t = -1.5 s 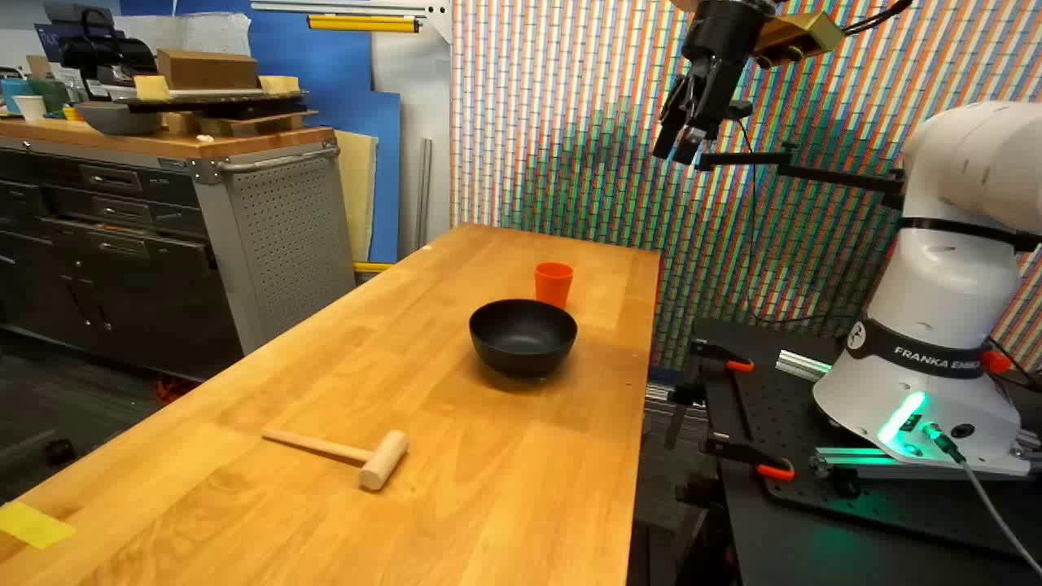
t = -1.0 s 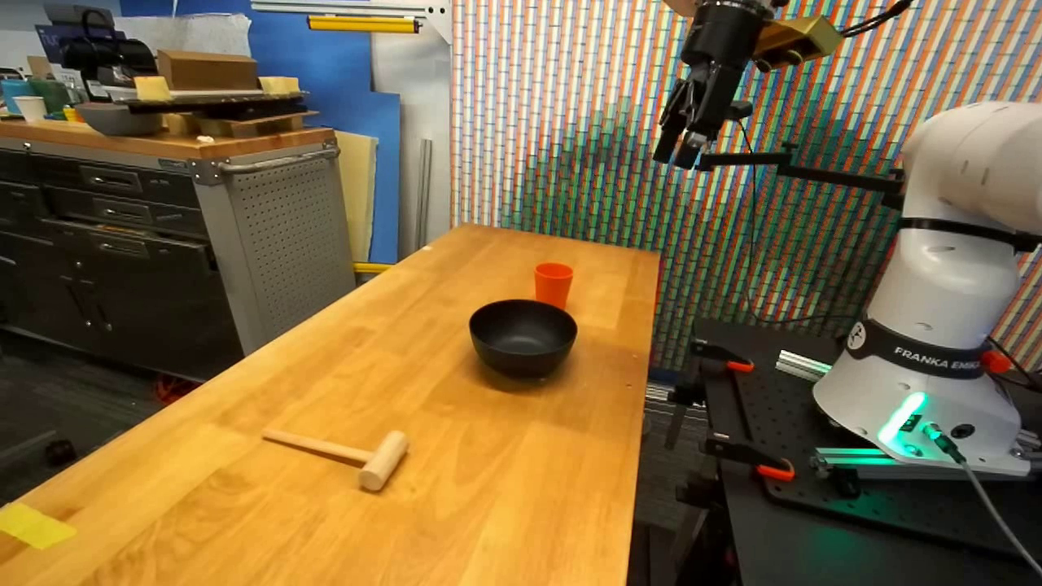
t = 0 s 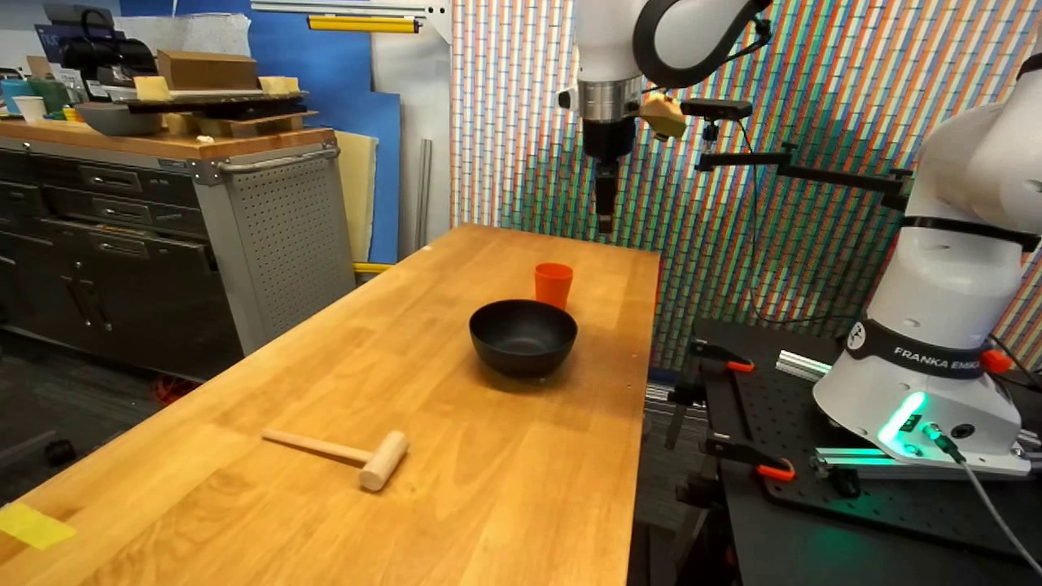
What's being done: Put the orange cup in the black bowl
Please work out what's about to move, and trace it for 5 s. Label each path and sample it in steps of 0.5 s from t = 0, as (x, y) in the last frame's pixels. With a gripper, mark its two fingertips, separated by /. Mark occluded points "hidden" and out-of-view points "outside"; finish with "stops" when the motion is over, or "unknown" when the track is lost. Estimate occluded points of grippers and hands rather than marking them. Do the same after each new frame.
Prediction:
orange cup: (554, 285) (554, 285) (554, 285) (554, 285) (554, 285) (554, 284) (552, 283) (546, 280) (533, 266) (541, 294) (544, 327)
gripper: (606, 207)/(604, 231) (558, 232)/(546, 250) (549, 246)/(532, 261) (562, 245)/(544, 258) (570, 254)/(552, 266) (570, 269)/(561, 274) (565, 275)/(563, 276) (559, 272)/(558, 272) (541, 241)/(540, 241) (550, 282)/(550, 283) (552, 315)/(552, 317)

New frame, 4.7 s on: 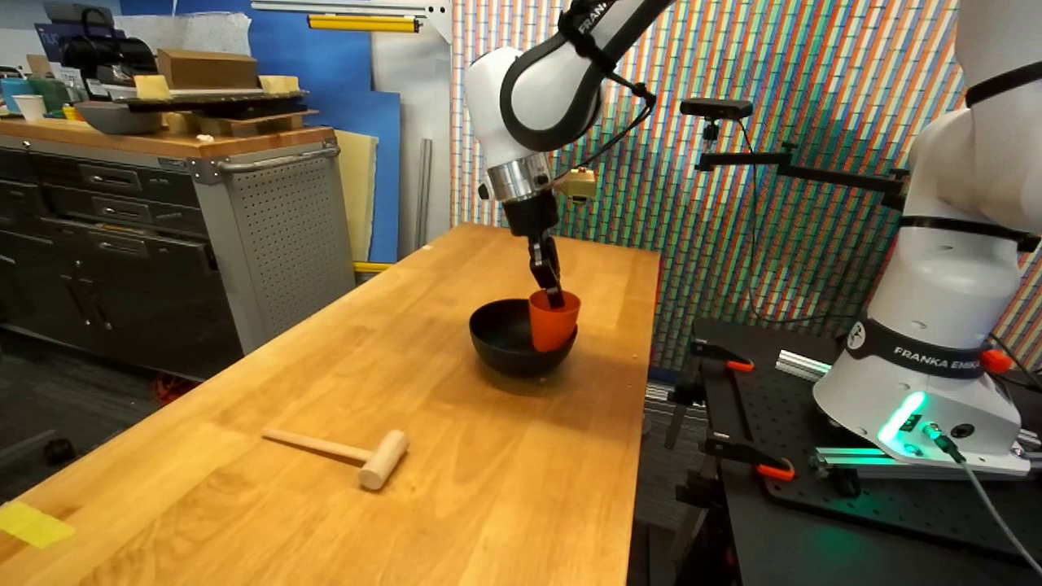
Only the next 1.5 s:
gripper: (559, 304)/(558, 305) (543, 314)/(542, 316) (536, 298)/(533, 311) (531, 233)/(529, 251)

